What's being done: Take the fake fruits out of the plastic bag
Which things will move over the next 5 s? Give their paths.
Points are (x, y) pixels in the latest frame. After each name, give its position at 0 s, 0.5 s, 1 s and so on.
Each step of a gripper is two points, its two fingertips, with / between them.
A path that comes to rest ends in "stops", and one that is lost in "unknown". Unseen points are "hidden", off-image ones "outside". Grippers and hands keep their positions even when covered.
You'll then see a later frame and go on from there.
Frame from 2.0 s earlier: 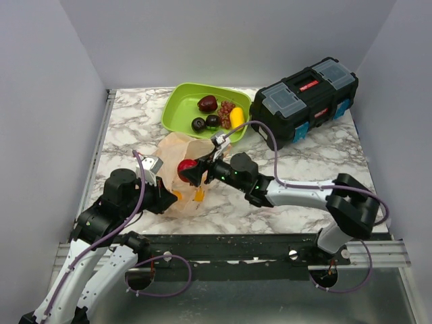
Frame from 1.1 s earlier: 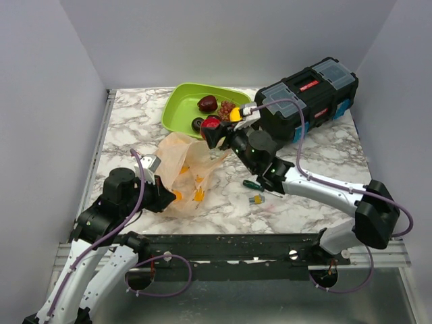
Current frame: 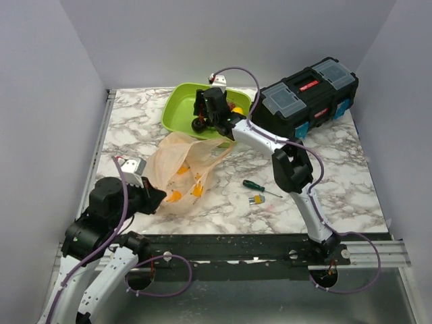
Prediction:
translucent peach plastic bag: (184, 172) (173, 180) (175, 185) (178, 187) (180, 188) (176, 188) (177, 187) (182, 181) (188, 176) (189, 179) (192, 178)
robot's left gripper: (165, 191)/(165, 191) (134, 174)/(134, 174) (157, 181)/(157, 181) (176, 198)/(177, 198) (180, 197)/(180, 197) (174, 197)/(174, 197) (175, 198)/(175, 198) (175, 199)/(175, 199) (177, 212)/(177, 212) (186, 224)/(186, 224) (188, 213)/(189, 213)
robot's right gripper: (197, 105)/(212, 105) (201, 98)/(216, 99) (196, 103)/(210, 103) (194, 110)/(214, 108) (207, 120)/(228, 116) (183, 180)/(190, 172) (177, 184)/(181, 181) (193, 163)/(198, 161) (209, 158)/(214, 157) (205, 151)/(215, 149) (182, 176)/(194, 168)

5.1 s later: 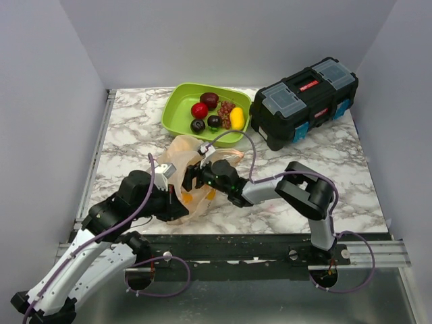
translucent peach plastic bag: (193, 178) (191, 177) (180, 184) (176, 186) (180, 186) (186, 186) stops
dark maroon oval fruit: hidden hidden hidden hidden hidden hidden hidden (194, 188) (207, 168) (212, 141) (206, 114)
robot's left gripper: (189, 211)/(189, 211) (202, 200)/(202, 200) (209, 196)/(209, 196) (212, 195)/(212, 195) (195, 200)/(195, 200) (179, 209)/(180, 209) (173, 203)/(173, 203) stops
robot's right gripper: (175, 178)/(187, 170) (160, 187)/(172, 179) (147, 194)/(158, 185) (138, 189)/(151, 181) (152, 187)/(166, 180) (174, 175)/(189, 169) (180, 183)/(194, 174) (181, 196)/(191, 183) (193, 170)/(208, 157) (203, 132)/(222, 127) (195, 111)/(212, 110)

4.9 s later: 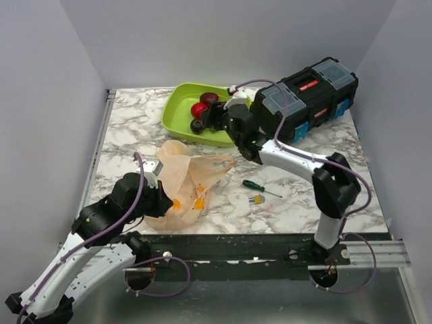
dark maroon oval fruit: (211, 116) (191, 108) (185, 110) (183, 117) (188, 122) (191, 123) stops
robot's right gripper: (201, 113)/(219, 112) (181, 106)/(198, 104) (177, 109)/(193, 106) (175, 116)/(194, 112) (188, 119)/(208, 114) (216, 143)/(237, 139) (234, 161)/(256, 158) (212, 212)/(225, 198) (181, 189)/(184, 186) (170, 171)/(174, 168) (166, 164)/(173, 160)

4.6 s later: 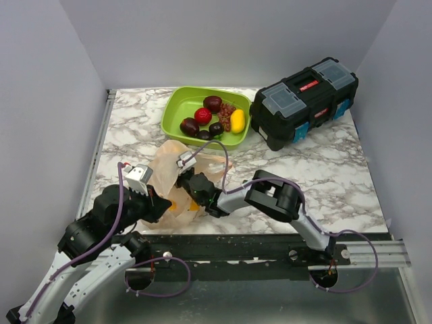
translucent peach plastic bag: (182, 183) (184, 179) (187, 175) (192, 175) (191, 175) (189, 175) (192, 176) (189, 185) stops
round yellow citrus fruit: hidden hidden hidden hidden hidden hidden hidden (191, 175) (196, 180) stops
robot's left gripper: (171, 202)/(171, 202) (171, 202)/(171, 202) (171, 202)/(172, 202) (183, 209)/(183, 209) stops
robot's right gripper: (167, 167)/(171, 164) (171, 160)/(179, 156) (182, 154)/(196, 149) (189, 149)/(207, 143) (194, 152)/(213, 146) (196, 156)/(213, 150) (196, 158)/(211, 153) (183, 176)/(195, 168) (188, 182)/(200, 174) stops

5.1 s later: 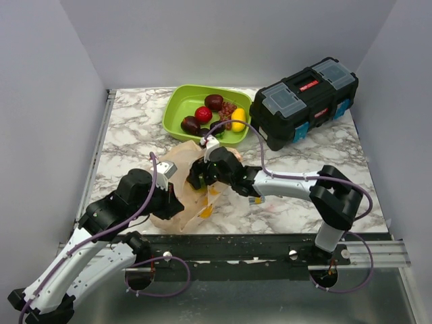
translucent peach plastic bag: (189, 186) (193, 184) (197, 183) (197, 183) (197, 184) (197, 184) (197, 184) (198, 184) (200, 183) stops
round yellow citrus fruit: (198, 181) (203, 181) (206, 181) (204, 181) (205, 181) (205, 180) (203, 182) (205, 173) (203, 139) (191, 108) (185, 101)
robot's right gripper: (188, 179)/(205, 169) (200, 179)/(217, 169) (190, 177)/(203, 166) (194, 181)/(208, 171) (200, 181)/(215, 171) (202, 179)/(212, 172) (193, 186)/(202, 177) (196, 187)/(203, 177) (203, 150)/(215, 141) (185, 111)/(199, 106) (178, 99)/(190, 98)

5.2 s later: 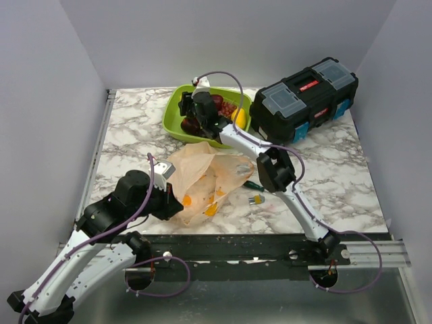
translucent peach plastic bag: (203, 182) (203, 182) (203, 182) (203, 182) (203, 182) (200, 183) (200, 183) (200, 182) (197, 182) (193, 178) (189, 175)
robot's right gripper: (179, 105)/(191, 103) (179, 111)/(192, 108) (183, 120)/(197, 116) (193, 116)/(209, 113) (211, 133)/(226, 129) (205, 169)/(218, 157) (194, 200)/(206, 185) (182, 180)/(198, 175) (186, 162)/(198, 167) (186, 155)/(197, 164) (180, 150)/(186, 156)

